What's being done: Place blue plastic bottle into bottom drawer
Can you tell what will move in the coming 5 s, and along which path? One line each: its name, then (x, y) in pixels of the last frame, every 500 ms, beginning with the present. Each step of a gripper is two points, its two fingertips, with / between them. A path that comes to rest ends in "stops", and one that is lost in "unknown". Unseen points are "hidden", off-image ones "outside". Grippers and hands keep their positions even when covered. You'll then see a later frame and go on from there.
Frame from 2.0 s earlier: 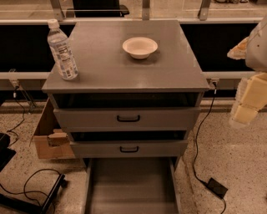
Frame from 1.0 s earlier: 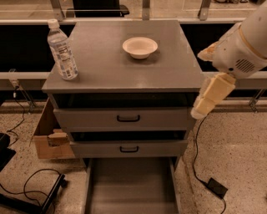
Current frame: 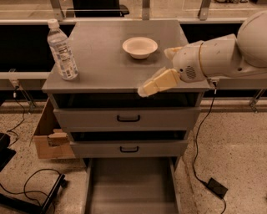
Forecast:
robot gripper with yellow fingers: (141, 93)/(165, 51) (139, 90)/(164, 49) (129, 79)/(157, 38) (105, 57)/(133, 16) (83, 49)/(112, 11) (66, 48)/(96, 17) (58, 51)/(88, 25) (48, 56)/(81, 29) (45, 59)/(72, 35) (44, 60)/(63, 41) (44, 59)/(59, 43)

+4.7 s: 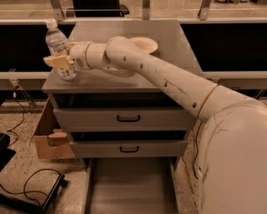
clear plastic water bottle: (61, 52) (59, 51) (58, 49) (55, 64) (52, 78) (65, 119) (77, 144) (84, 157) (84, 158) (95, 163) (106, 168)
robot gripper with yellow fingers: (44, 60)/(60, 43) (44, 58)/(59, 42) (43, 56)/(58, 41) (39, 73)/(56, 55) (35, 89)/(53, 68) (49, 131)/(65, 106) (63, 156)/(77, 132) (70, 167)/(83, 145) (71, 167)/(84, 145) (83, 171)/(95, 151) (96, 176)/(106, 157)

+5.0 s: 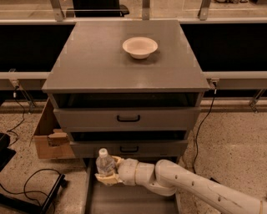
clear plastic water bottle: (106, 168) (110, 168) (114, 168) (113, 175) (114, 180) (115, 183) (109, 190) (106, 194) (106, 194) (104, 194) (101, 189)
robot gripper with yellow fingers: (96, 176)/(106, 157) (100, 175)/(111, 158) (105, 175)/(115, 158) (104, 182)/(113, 165) (106, 187)/(114, 171) (107, 191)/(113, 174) (102, 198)/(108, 181) (99, 204)/(105, 185) (99, 204)/(105, 183) (99, 206)/(104, 183) (103, 212)/(105, 179)

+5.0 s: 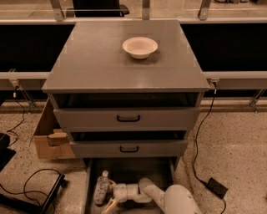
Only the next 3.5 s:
clear plastic water bottle: (101, 189) (100, 183) (100, 180) stops
robot gripper with yellow fingers: (103, 212)/(105, 179) (103, 212)/(104, 179) (112, 207)/(113, 172) (121, 198)/(126, 162) (124, 192)/(132, 157) (132, 196)/(140, 160) (141, 199)/(148, 163) (146, 201)/(154, 165)

